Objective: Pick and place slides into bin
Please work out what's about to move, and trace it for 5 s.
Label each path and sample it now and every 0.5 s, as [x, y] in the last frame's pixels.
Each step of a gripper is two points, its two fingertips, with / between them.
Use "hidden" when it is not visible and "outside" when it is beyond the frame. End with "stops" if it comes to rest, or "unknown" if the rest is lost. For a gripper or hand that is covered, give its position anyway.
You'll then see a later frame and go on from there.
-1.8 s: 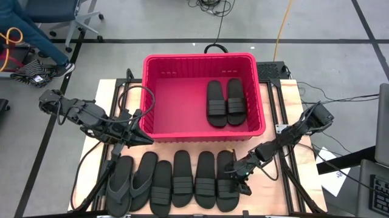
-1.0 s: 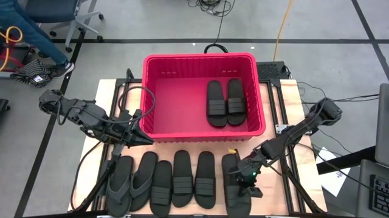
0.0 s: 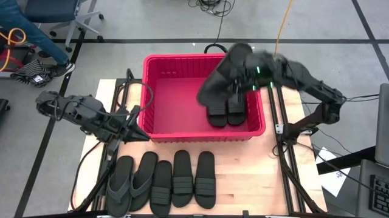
black slide sandal: [225, 75] [208, 76] [197, 94] [193, 100] [194, 100] [196, 100] [197, 102] [197, 102] [196, 104] stops
robot's left gripper: [150, 137]/[149, 139] [152, 115]/[151, 116] [148, 116]/[147, 117] [141, 111]/[141, 112] stops
robot's right gripper: [221, 89]/[221, 88] [210, 87]/[210, 87] [199, 103]/[199, 103] [193, 106]/[193, 106] [195, 107]/[195, 107] [195, 107]/[195, 107] [196, 109]/[196, 109] [195, 109]/[195, 108] [195, 111]/[194, 106] [196, 104]/[195, 98] [195, 106]/[194, 102]

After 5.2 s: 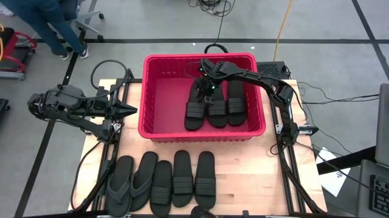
robot's left gripper: [138, 111]/[138, 112] [138, 111]/[138, 112] [138, 111]/[138, 112] [138, 111]/[138, 112] [138, 112]/[138, 113] [138, 114]/[138, 115] [138, 112]/[138, 114] [152, 123]/[152, 123] [186, 143]/[186, 143] [196, 169]/[196, 170] [201, 171]/[198, 180]
robot's right gripper: [197, 102]/[196, 98] [196, 108]/[195, 102] [196, 104]/[196, 104] [197, 100]/[197, 100] [198, 100]/[198, 97] [200, 96]/[200, 91] [199, 120]/[199, 120] [223, 135]/[223, 135] [242, 144]/[242, 144] stops

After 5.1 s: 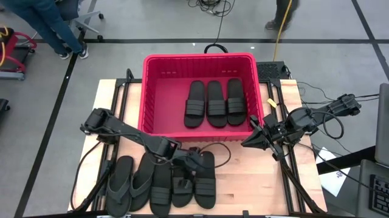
black slide sandal: [205, 180] [205, 182] [204, 184] [204, 186] [194, 150] [159, 95] [172, 94] [170, 101] [172, 103] stops
robot's left gripper: [201, 170]/[198, 180] [203, 176]/[201, 188] [203, 182]/[202, 188] [199, 195]/[198, 195] [188, 159]/[188, 159] [157, 109]/[157, 109] [166, 105]/[166, 105] [166, 108]/[166, 108] [168, 111]/[168, 111] [171, 109]/[171, 109] [170, 103]/[169, 107]
robot's right gripper: [244, 144]/[244, 144] [246, 148]/[245, 146] [246, 149]/[245, 148] [249, 153]/[248, 152] [249, 154]/[248, 153] [243, 143]/[243, 142] [240, 122]/[240, 122] stops

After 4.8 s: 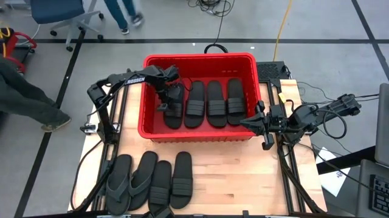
black slide sandal: [182, 180] [182, 180] [182, 180] [182, 180] [182, 180] [182, 180] [182, 180] [182, 180] [182, 180] [184, 182] [190, 187]
robot's left gripper: [170, 106]/[170, 109] [170, 93]/[168, 101] [162, 99]/[162, 99] [165, 125]/[165, 125] [166, 147]/[166, 147] [154, 150]/[154, 150] [157, 145]/[157, 145] stops
robot's right gripper: [241, 121]/[241, 121] [241, 122]/[241, 122] [243, 124]/[243, 124] [253, 140]/[253, 140] [231, 153]/[231, 153] [206, 179]/[206, 179] [198, 179]/[197, 177] [192, 188]/[189, 179] [186, 186]/[186, 178] [187, 185]/[186, 184] [195, 193]/[195, 193]

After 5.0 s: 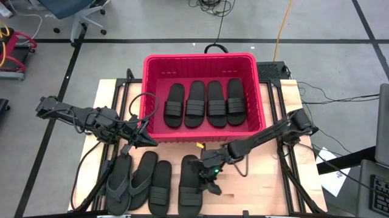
black slide sandal: [190, 187] [214, 141] [242, 108] [238, 96] [236, 99] [237, 99] [240, 100] stops
robot's left gripper: [157, 145]/[157, 146] [158, 144]/[157, 144] [162, 124]/[162, 124] [163, 119]/[163, 119] [162, 119]/[162, 119] [162, 112]/[162, 112] [163, 113]/[163, 113] [163, 114]/[163, 114] [163, 116]/[163, 116] [163, 113]/[163, 113] [163, 109]/[163, 109]
robot's right gripper: [195, 193]/[195, 193] [216, 160]/[216, 160] [249, 114]/[249, 114] [242, 104]/[242, 103] [239, 105]/[239, 104] [242, 101]/[242, 100] [246, 101]/[246, 100] [246, 101]/[247, 98] [238, 93]/[239, 89] [239, 93]/[239, 93] [250, 123]/[250, 123]

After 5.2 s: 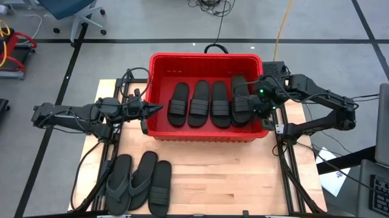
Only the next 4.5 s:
robot's left gripper: [163, 107]/[163, 107] [163, 106]/[163, 107] [163, 107]/[163, 107] [163, 105]/[163, 105] [162, 102]/[162, 102] [162, 102]/[162, 102] [164, 115]/[164, 115] [161, 132]/[161, 132] [160, 146]/[160, 146] [169, 160]/[169, 160]
robot's right gripper: [251, 120]/[251, 120] [246, 87]/[246, 87] [245, 107]/[245, 107] [258, 136]/[258, 136] [257, 148]/[257, 148] [254, 140]/[254, 140] [249, 140]/[249, 140] [237, 120]/[237, 120] [257, 115]/[257, 115] [272, 128]/[272, 128]

